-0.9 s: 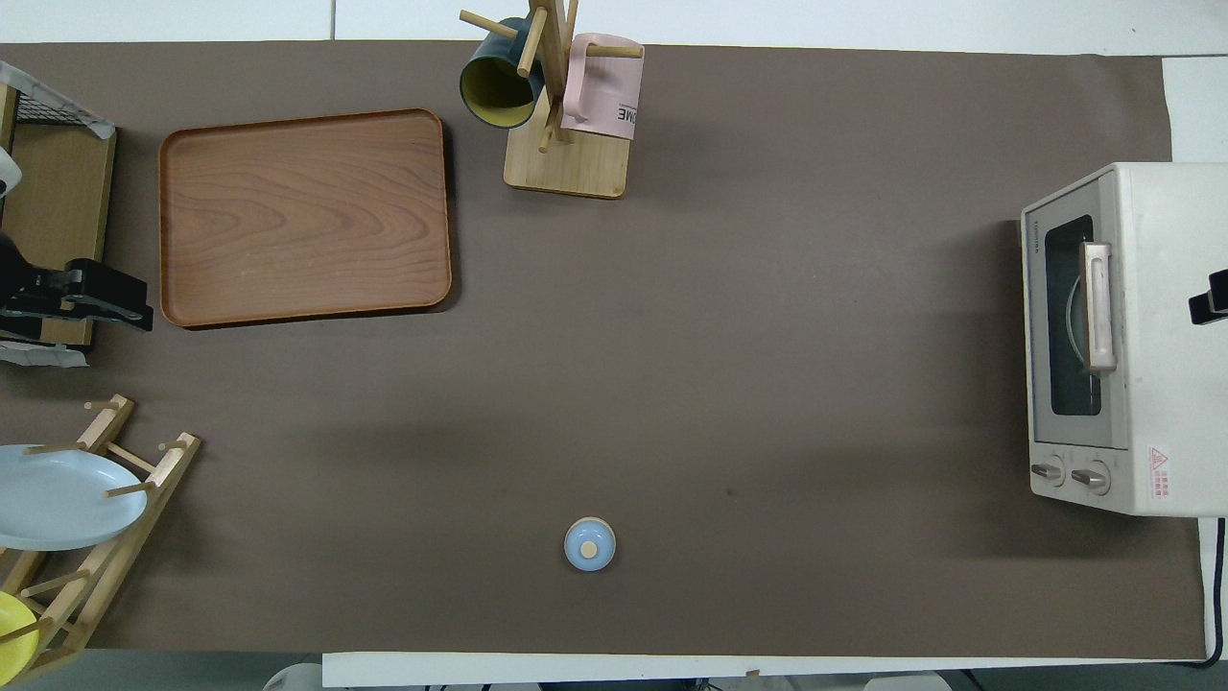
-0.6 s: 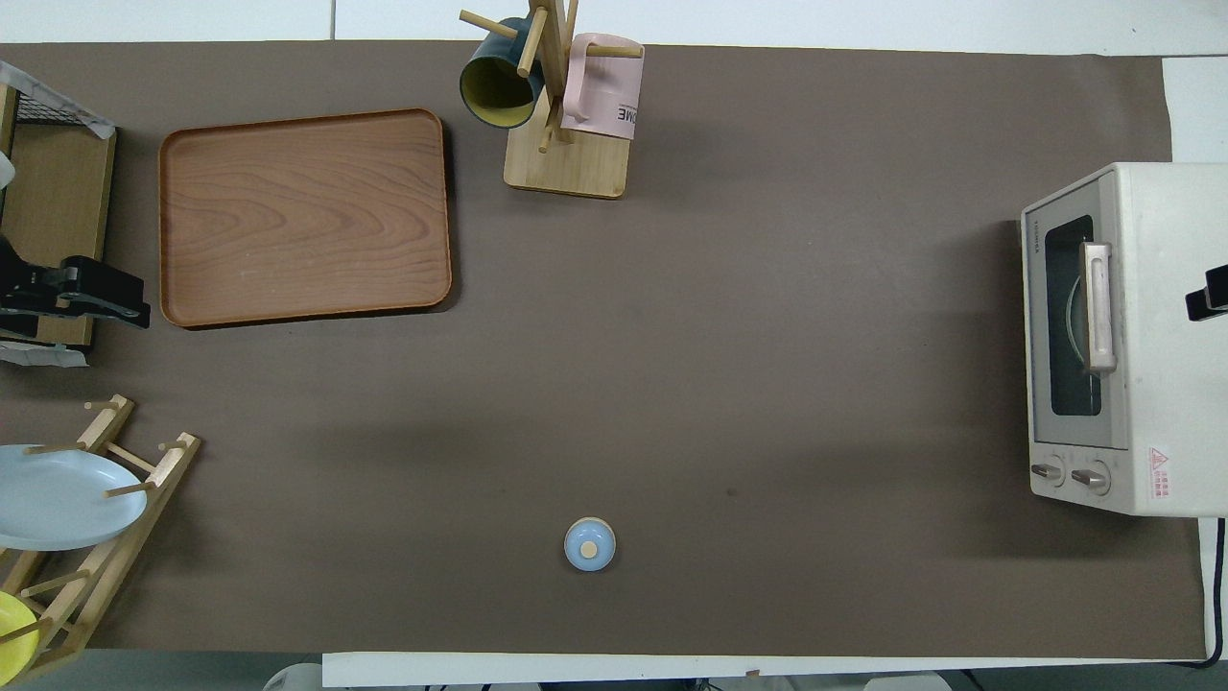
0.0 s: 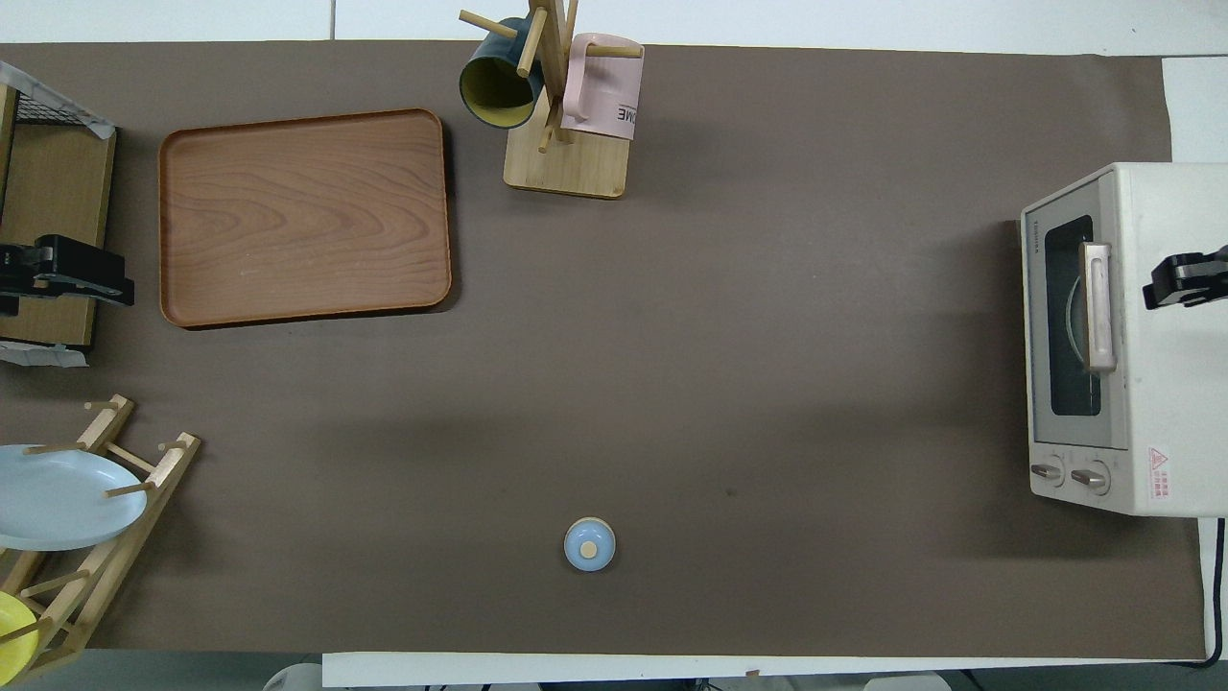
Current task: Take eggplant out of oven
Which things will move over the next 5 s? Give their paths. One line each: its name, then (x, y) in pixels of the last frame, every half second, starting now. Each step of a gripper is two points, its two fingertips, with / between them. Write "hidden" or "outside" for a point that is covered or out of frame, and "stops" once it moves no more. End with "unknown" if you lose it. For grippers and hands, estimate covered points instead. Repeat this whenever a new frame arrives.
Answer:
toaster oven door: (1073, 313) (1073, 313) (1065, 313) (1010, 320) (974, 325) stops
green plate: hidden hidden hidden (1098, 326) (1098, 326) hidden hidden hidden hidden (680, 352) (589, 368)
dark purple eggplant: hidden hidden hidden hidden hidden hidden hidden hidden hidden (709, 354) (613, 371)
robot's left gripper: (120, 292)/(11, 302) (118, 292)/(9, 302) (118, 292)/(9, 302) (117, 292)/(8, 302) (117, 292)/(8, 302) (117, 292)/(8, 303) (117, 292)/(8, 303) (117, 292)/(8, 303) (113, 301)/(4, 314) (82, 308)/outside (119, 327)/(17, 343)
robot's right gripper: (1183, 295)/(1147, 298) (1108, 307)/(1107, 307) (1097, 316)/(1096, 316) (951, 313)/(951, 313) (902, 288)/(897, 289) (979, 288)/(939, 290) (1000, 316)/(962, 316) (993, 328)/(989, 328) (830, 331)/(828, 331) (586, 345)/(584, 345) (515, 356)/(498, 350)

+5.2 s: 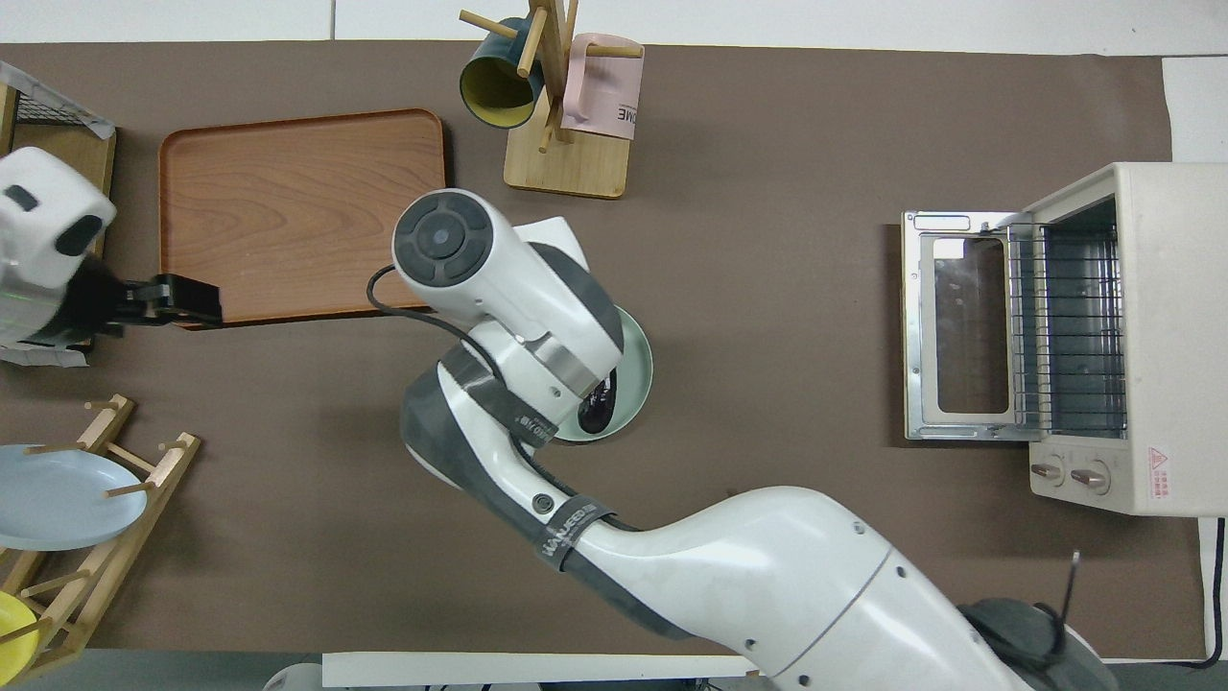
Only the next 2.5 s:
dark purple eggplant: (599, 370) (599, 370) (599, 370) (553, 340) (423, 270) (297, 232)
robot's left gripper: (207, 315)/(113, 326) (528, 337)/(454, 351) (623, 381)/(558, 392) (593, 348)/(568, 356) (404, 249)/(378, 255) (328, 222)/(282, 226)
robot's right gripper: (536, 325)/(508, 314) (775, 283)/(754, 280) (890, 305)/(887, 305) (891, 317)/(888, 317) (898, 325)/(895, 325) (930, 314)/(927, 315)

